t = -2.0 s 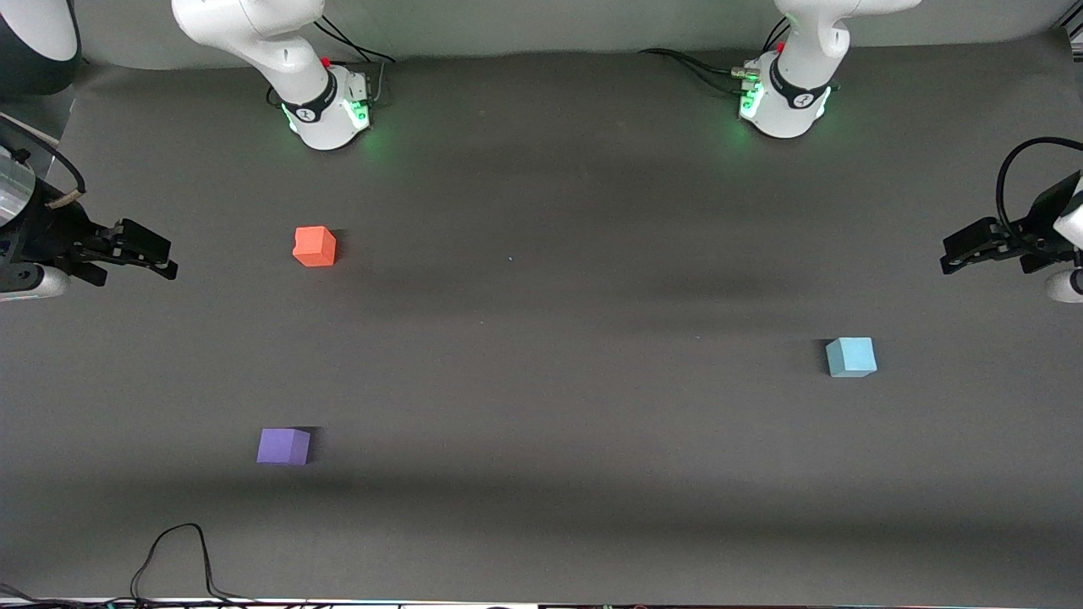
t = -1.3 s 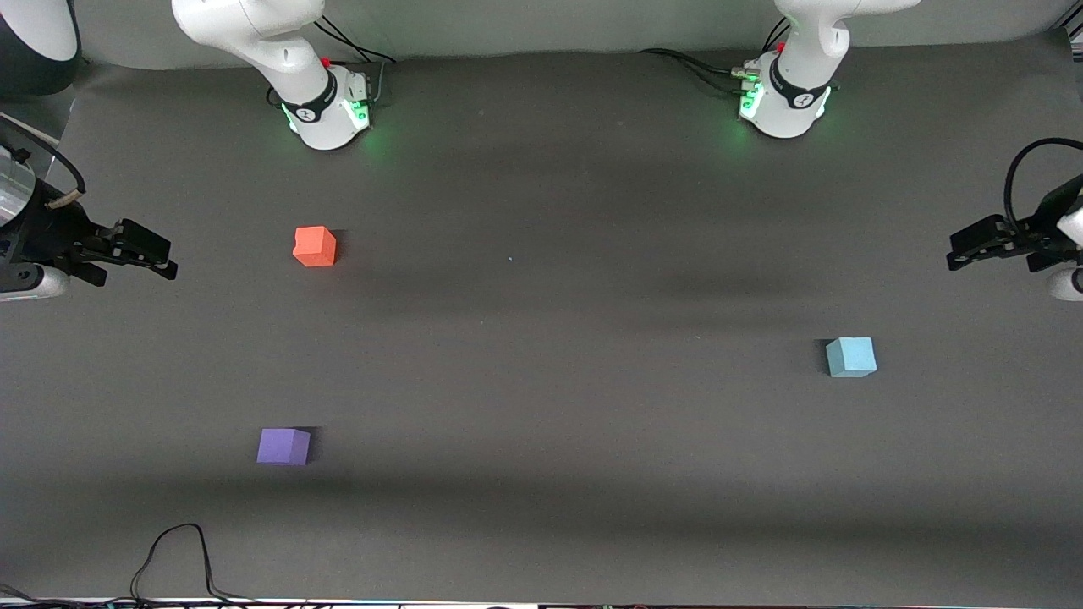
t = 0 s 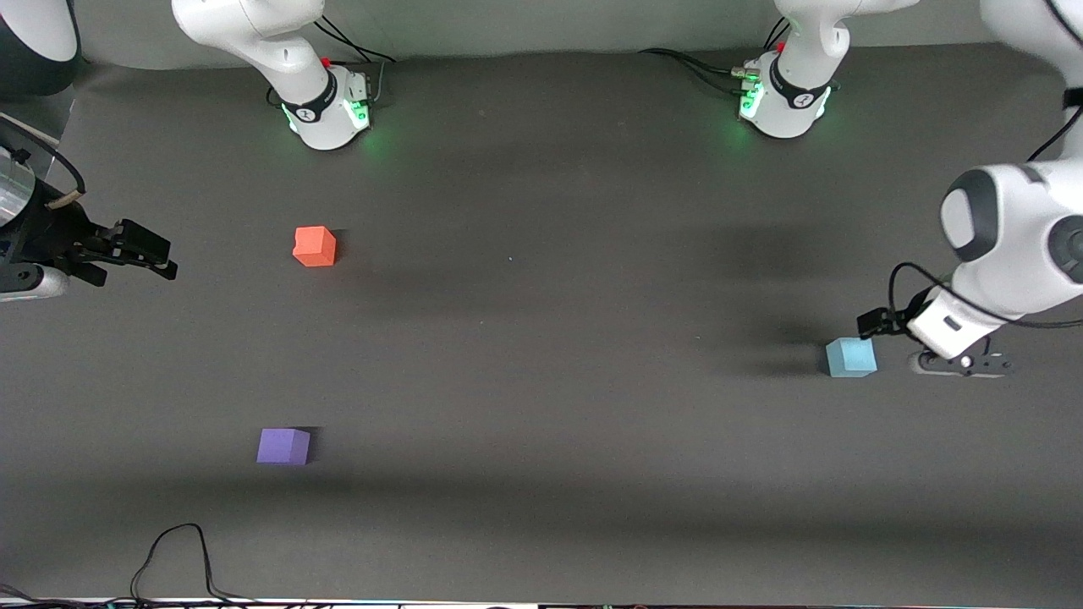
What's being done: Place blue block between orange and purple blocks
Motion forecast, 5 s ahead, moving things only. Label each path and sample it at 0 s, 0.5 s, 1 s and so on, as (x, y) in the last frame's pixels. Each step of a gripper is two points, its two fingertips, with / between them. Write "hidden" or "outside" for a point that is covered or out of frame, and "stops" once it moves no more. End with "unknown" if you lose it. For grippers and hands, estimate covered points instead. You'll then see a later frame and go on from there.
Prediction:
light blue block: (851, 357) (851, 357) (851, 357) (862, 359) (891, 363) (799, 356) (639, 318) (527, 292) (516, 301) (519, 309) hidden
robot's left gripper: (864, 335)/(917, 338) (831, 353)/(878, 355) (825, 357)/(868, 358) (836, 366)/(863, 367) (874, 368)/(904, 368) (797, 358)/(830, 355) (614, 323)/(646, 318) (508, 293)/(534, 291) (500, 302)/(524, 300) (506, 314)/(531, 311) (491, 316)/(535, 312)

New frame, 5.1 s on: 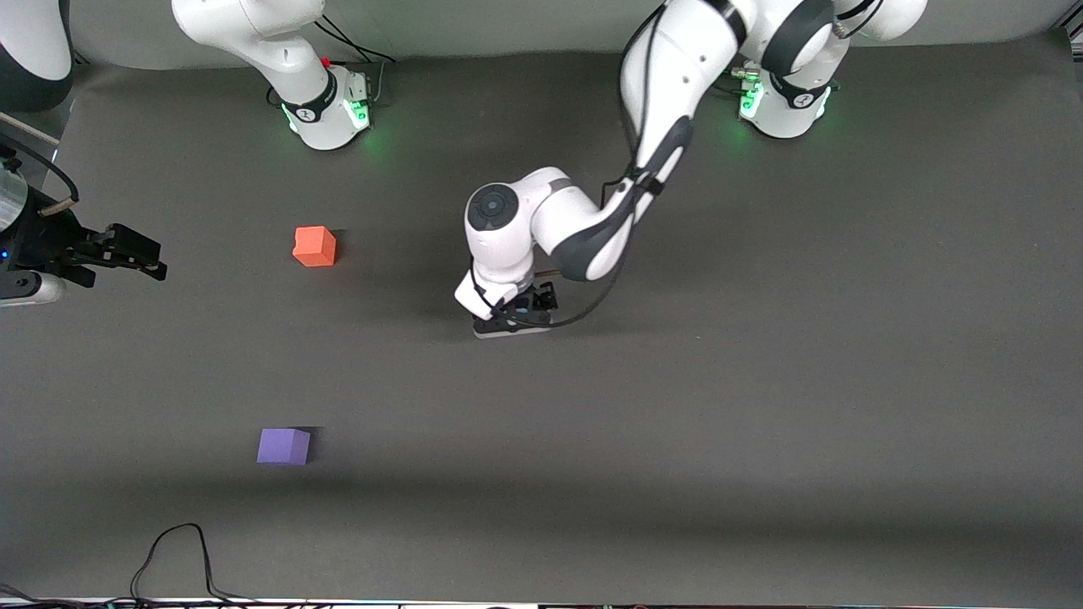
robot's left gripper: (494, 322)/(540, 316) (608, 368)/(662, 359) (816, 356)/(872, 350) (904, 319)/(967, 312) (935, 292)/(1003, 287) (933, 286)/(1003, 281) (938, 276)/(1009, 272) stops
robot's right gripper: (96, 281)/(162, 274) (134, 287)/(197, 278) (225, 297)/(284, 280) (231, 311)/(291, 293) (275, 305)/(335, 289) (291, 303)/(352, 289) (292, 306)/(352, 293) (310, 314)/(367, 303) (370, 318)/(423, 308) (419, 300)/(472, 293) (455, 296)/(505, 292)

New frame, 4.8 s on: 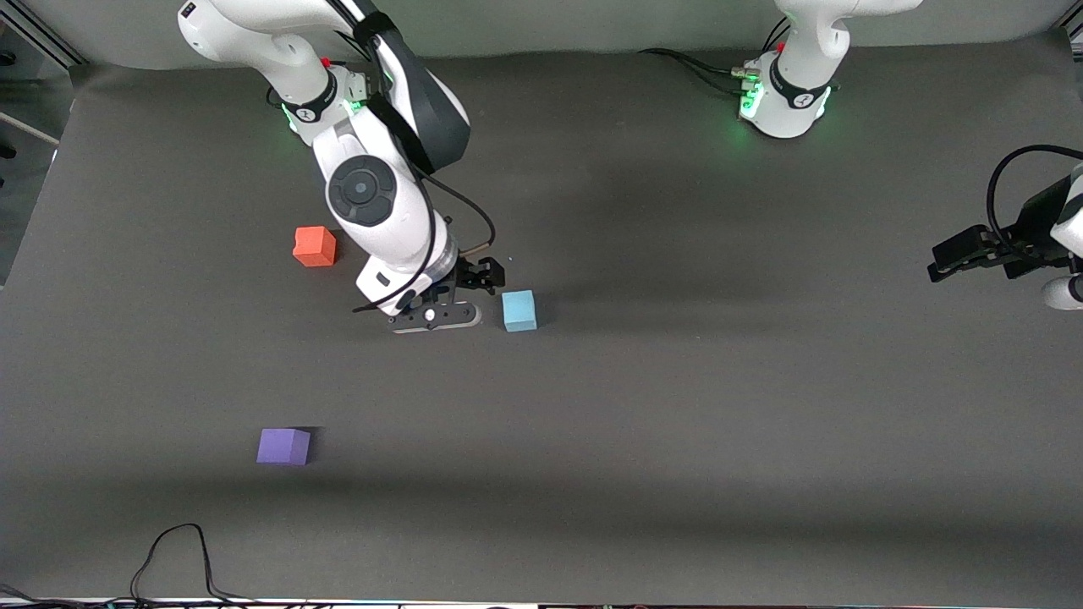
light blue block: (520, 310) (520, 310) (520, 310) (520, 310) (520, 310) (520, 310) (478, 298) (378, 281) (264, 273) (265, 297) (276, 317)
robot's right gripper: (436, 295)/(489, 290) (474, 291)/(522, 286) (487, 307)/(533, 302) (488, 312)/(532, 307) (496, 314)/(539, 308) (508, 315)/(534, 311) (476, 306)/(503, 304) (359, 274)/(390, 272) (242, 273)/(275, 269) (236, 304)/(265, 300) (263, 319)/(289, 316)

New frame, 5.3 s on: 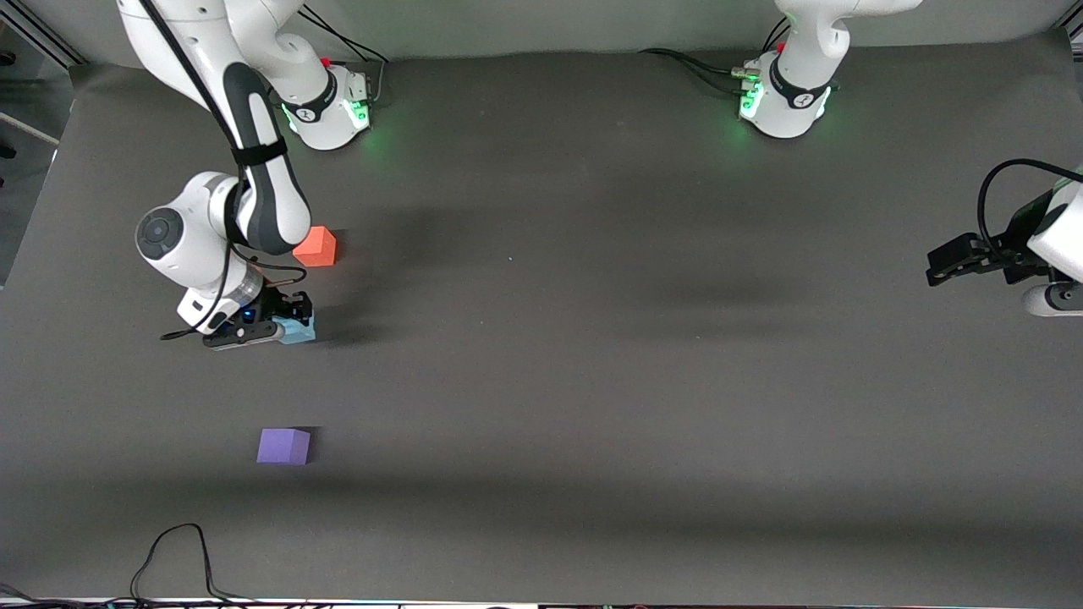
robot's right gripper: (280, 326)/(304, 321) (281, 329)/(305, 324) (283, 334)/(307, 330) (284, 338)/(316, 332) (284, 338)/(325, 327) (253, 338)/(300, 324) (224, 314)/(281, 299) (202, 310)/(262, 296) (170, 296)/(231, 281) (143, 278)/(203, 265) unknown

